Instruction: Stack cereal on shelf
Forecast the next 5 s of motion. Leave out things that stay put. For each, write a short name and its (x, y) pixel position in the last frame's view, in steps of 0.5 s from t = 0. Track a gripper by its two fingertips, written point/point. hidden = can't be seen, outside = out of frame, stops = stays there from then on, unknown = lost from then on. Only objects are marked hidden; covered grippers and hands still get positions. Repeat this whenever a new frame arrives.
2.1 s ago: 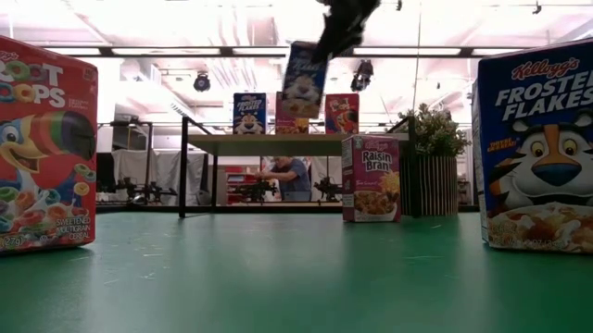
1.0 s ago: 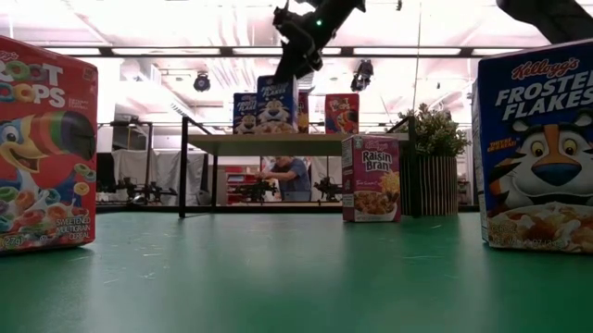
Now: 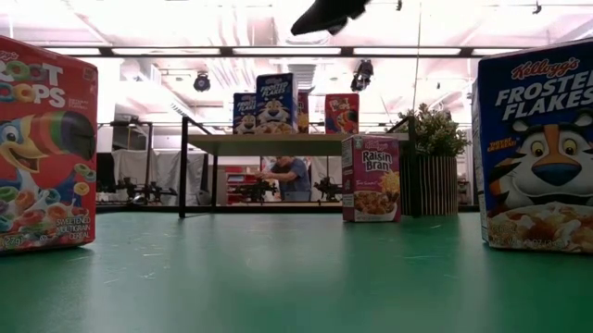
blue Frosted Flakes box: (276, 105) (276, 105) (276, 105) (276, 105) (276, 105) (269, 106) (252, 108) (245, 109) stops
robot's left gripper: outside (269, 1)/(269, 1) (291, 51)/(291, 51) (287, 59)/(287, 59) (290, 61)/(290, 61) (285, 76)/(285, 76) (267, 81)/(267, 81) (260, 84)/(260, 84) (258, 82)/(258, 82) (265, 69)/(265, 69) (228, 43)/(228, 43)
robot's right gripper: (294, 28)/(293, 31) (354, 61)/(352, 63) (377, 36)/(375, 38) (384, 27)/(381, 28) (392, 21)/(390, 22) stops

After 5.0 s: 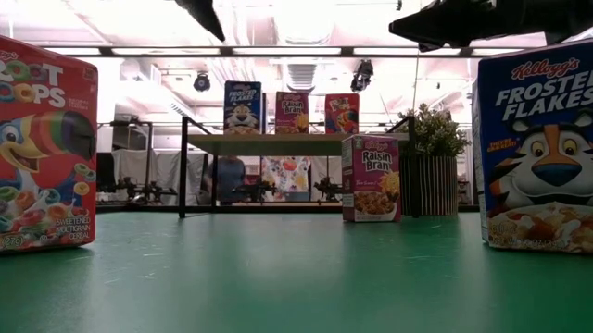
robot's left gripper: (225, 42)/(225, 42) (215, 79)/(215, 79) (230, 96)/(230, 96) (236, 72)/(236, 72) (251, 81)/(251, 81) (249, 78)/(249, 78) (251, 25)/(251, 25) (227, 18)/(227, 18) (219, 26)/(219, 26) stops
robot's right gripper: (392, 25)/(390, 26) (392, 21)/(389, 23) (392, 21)/(389, 23) (389, 32)/(387, 33) (389, 32)/(387, 33) (389, 32)/(387, 33) (390, 36)/(388, 37) (385, 73)/(384, 75) (375, 96)/(375, 97) (364, 112)/(364, 113) (371, 142)/(365, 140)

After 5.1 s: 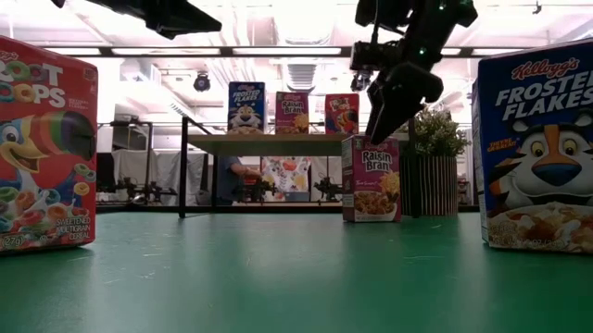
purple Raisin Bran box: (372, 179) (359, 149) (347, 119) (334, 96) (317, 100) (304, 103) (304, 103) (305, 104) (304, 105) (301, 105) (298, 105)
robot's right gripper: (371, 144)/(365, 142) (372, 148)/(367, 147) (368, 134)/(365, 135) (330, 47)/(332, 55) (312, 64)/(317, 68) (301, 81)/(306, 83) (300, 64)/(307, 68) (332, 54)/(336, 59) (332, 98)/(332, 98) (324, 99)/(324, 99) (302, 106)/(302, 106)

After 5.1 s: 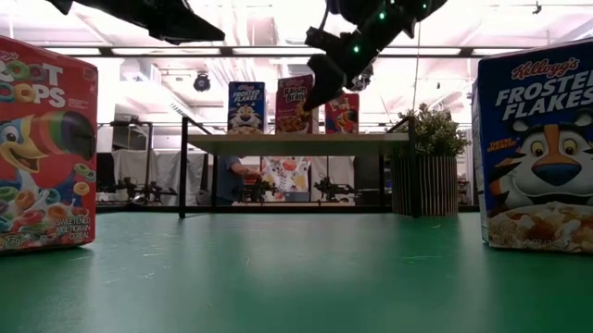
robot's right gripper: (303, 109)/(303, 109) (308, 112)/(308, 112) (328, 116)/(328, 116) (317, 110)/(317, 110) (302, 113)/(302, 113) (297, 124)/(297, 124) (296, 120)/(296, 120) (300, 118)/(300, 118) (315, 107)/(315, 107) (308, 104)/(308, 104) (291, 85)/(291, 85)

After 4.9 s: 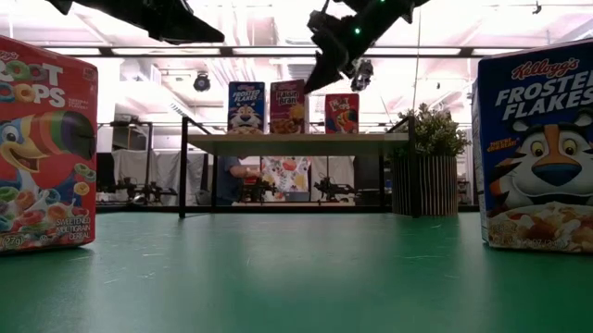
robot's left gripper: (222, 38)/(222, 38) (222, 38)/(222, 38) (222, 39)/(222, 39) (222, 39)/(222, 39) (212, 57)/(212, 57) (179, 44)/(179, 44) outside outside (4, 57)/(21, 16) (8, 92)/(14, 54) (12, 93)/(14, 68)
robot's right gripper: (302, 91)/(302, 91) (287, 98)/(287, 98) (296, 102)/(296, 102) (283, 72)/(283, 72) (291, 49)/(291, 49) (294, 59)/(294, 59) (320, 6)/(320, 6) (331, 2)/(331, 2) stops

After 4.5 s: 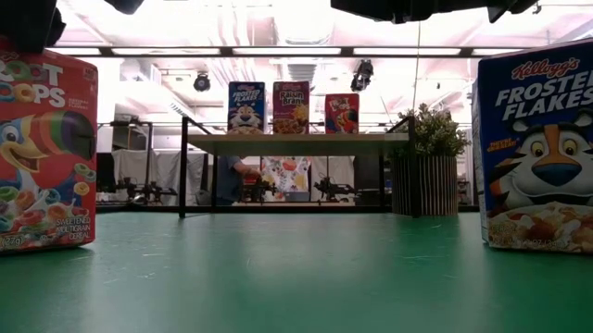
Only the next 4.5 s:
red Froot Loops box: (35, 145) (35, 145) (78, 125) (184, 75) (251, 51) (293, 44) (329, 43) (338, 65) (341, 86) (343, 95)
robot's left gripper: (8, 92)/(14, 54) (12, 93)/(14, 68) (26, 84)/(24, 64) (175, 26)/(173, 0) (231, 44)/(229, 30) (267, 57)/(269, 46) (316, 21)/(318, 14) (325, 51)/(328, 48) (327, 67)/(330, 65) (331, 73)/(335, 71)
robot's right gripper: (331, 1)/(331, 1) (331, 1)/(331, 1) (331, 4)/(331, 4) (332, 8)/(332, 8) (353, 12)/(353, 12) (375, 6)/(375, 6) stops

